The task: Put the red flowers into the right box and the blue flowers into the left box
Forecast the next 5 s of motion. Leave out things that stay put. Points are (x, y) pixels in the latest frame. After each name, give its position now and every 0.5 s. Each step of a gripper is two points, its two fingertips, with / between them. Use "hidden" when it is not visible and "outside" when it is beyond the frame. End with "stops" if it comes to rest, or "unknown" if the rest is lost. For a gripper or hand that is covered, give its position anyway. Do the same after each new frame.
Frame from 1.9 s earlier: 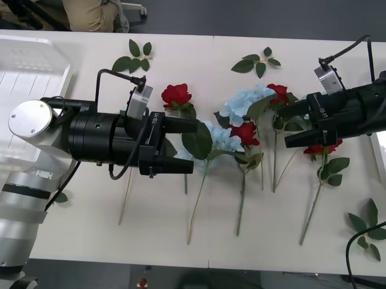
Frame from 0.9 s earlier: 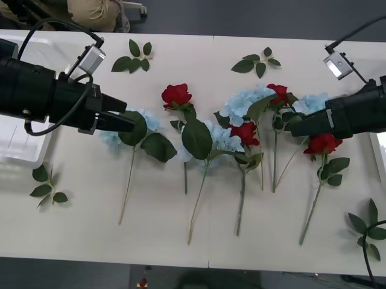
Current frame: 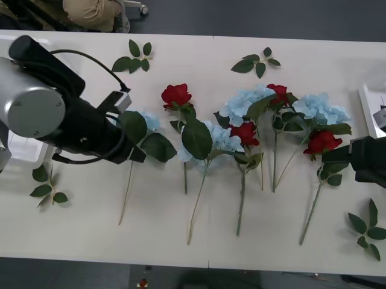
blue hydrangea flower: (135, 154) (135, 154) (135, 154) (135, 154) (145, 156) (142, 142) (87, 84) (15, 54) (4, 87) (5, 101) (6, 107)
red rose: (323, 178) (323, 178) (323, 178) (323, 178) (323, 178) (323, 178) (324, 178) (335, 167) (350, 158) hidden hidden
robot's left gripper: (141, 157)/(111, 147) (144, 172)/(113, 156) (152, 184)/(123, 171) (154, 191)/(127, 178) (143, 186)/(134, 181) (136, 178)/(136, 178) (59, 116)/(59, 116) outside outside outside (59, 103)/(38, 83)
robot's right gripper: (325, 159)/(354, 176) (339, 152)/(373, 169) (326, 159)/(359, 174) (310, 166)/(342, 178) (306, 169)/(337, 180) (309, 171)/(340, 182) (318, 178)/(326, 181) (330, 170)/(331, 170) (346, 157)/(346, 157) (385, 117)/(385, 117) outside

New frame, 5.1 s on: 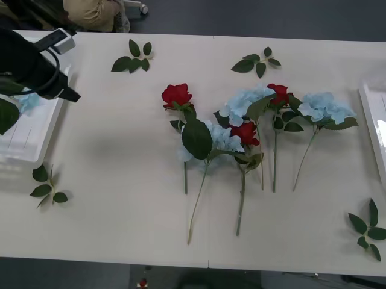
red rose: (180, 128) (180, 128) (180, 128) (180, 128) (180, 128) (180, 128) (183, 126) (179, 91) (178, 61) (221, 56) (271, 60)
robot's left gripper: (74, 97)/(54, 78) (149, 111)/(130, 100) (174, 128)/(154, 120) (189, 136)/(167, 126) (191, 134)/(168, 123) (190, 138)/(174, 128) (182, 133)/(182, 133) (179, 100)/(178, 100) (178, 64)/(178, 64) (211, 81)/(211, 81) (271, 76)/(271, 76)
robot's right gripper: outside outside outside outside outside (376, 98)/outside (356, 118)/outside (321, 134)/(353, 142) (310, 137)/(340, 144) (300, 136)/(330, 142) (300, 138)/(329, 143)

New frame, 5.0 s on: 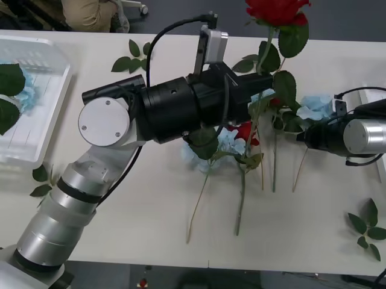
red rose: (271, 60) (280, 59) stops
blue hydrangea flower: (316, 131) (317, 133) (338, 113) (345, 110) (332, 131) stops
robot's left gripper: (271, 76)/(271, 76) (284, 71)/(284, 71) stops
robot's right gripper: (300, 138)/(329, 143) (313, 139)/(316, 139) (332, 118)/(332, 118) (337, 115)/(342, 117) (334, 122)/(368, 122) (332, 126)/(361, 114) (331, 139)/(352, 121) (339, 146)/(347, 128) (296, 148)/(302, 129) (287, 156)/(287, 131) (244, 156)/(246, 133)

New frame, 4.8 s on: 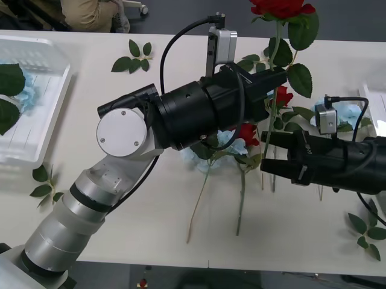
red rose: (280, 59) (280, 59) (280, 59) (283, 58) (300, 61) (374, 65) hidden hidden hidden (385, 102) (381, 117)
robot's left gripper: (285, 71)/(284, 71) (285, 71)/(284, 71) (285, 71)/(284, 71) (299, 79)/(273, 64) (303, 81)/(270, 62) (276, 67)/(247, 54) (203, 123)/(190, 101) (214, 179)/(200, 156) (215, 186)/(199, 162) (210, 199)/(194, 179) (219, 196)/(206, 179)
robot's right gripper: (261, 161)/(261, 136) (233, 149)/(236, 136) (236, 140)/(236, 139) (237, 138)/(237, 137) (269, 140)/(269, 139) (342, 139)/(342, 139) outside outside outside outside outside

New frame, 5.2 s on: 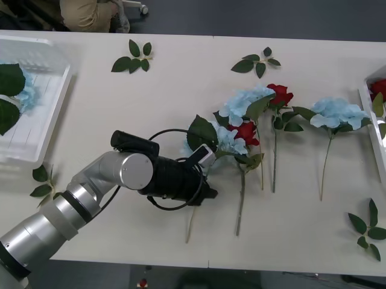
blue hydrangea flower: (331, 134) (331, 134) (331, 134) (331, 134) (331, 134) (331, 134) (333, 127) (339, 115) (354, 87) (342, 58) (298, 49)
blue hydrangea flower: (211, 164) (223, 160) (185, 108) (65, 54) (10, 68) (21, 108) (21, 113) (21, 117) stops
robot's left gripper: (215, 192)/(208, 182) (213, 179)/(213, 179) (174, 134)/(174, 134) (23, 65)/(23, 65) outside outside (15, 121)/outside (32, 88)/(15, 59) (123, 94)/(111, 79) (179, 111)/(171, 103) (224, 120)/(212, 112)
robot's right gripper: outside (349, 137)/(382, 136) (309, 145)/(338, 142) (304, 147)/(334, 147) (303, 153)/(333, 154) (310, 151)/(328, 152) (319, 150)/(319, 150) (332, 134)/(332, 134) (344, 106)/(345, 106) (317, 90)/(317, 90) (260, 99)/(260, 99)

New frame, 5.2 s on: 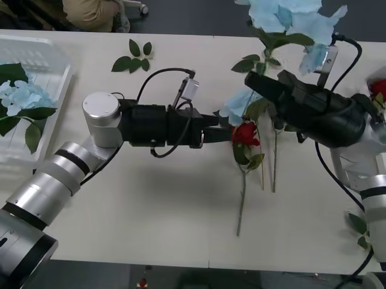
blue hydrangea flower: (280, 45) (252, 41) (244, 43) (237, 45) (212, 47) (123, 45) (33, 44) hidden (2, 75) (4, 86) (6, 93)
robot's left gripper: (232, 134)/(220, 121) (245, 130)/(234, 114) (241, 119)/(238, 114) (238, 114)/(238, 114) (221, 109)/(221, 109) (124, 103)/(124, 103) (1, 95)/(1, 95) outside outside outside outside
robot's right gripper: (247, 74)/(247, 74) (226, 74)/(226, 74) (219, 72)/(219, 71) (219, 71)/(219, 71) (221, 75)/(226, 66) (221, 78)/(228, 64) (249, 109)/(256, 95) (289, 101)/(297, 108) (297, 108)/(315, 123) (289, 114)/(319, 121) (282, 115)/(314, 120)

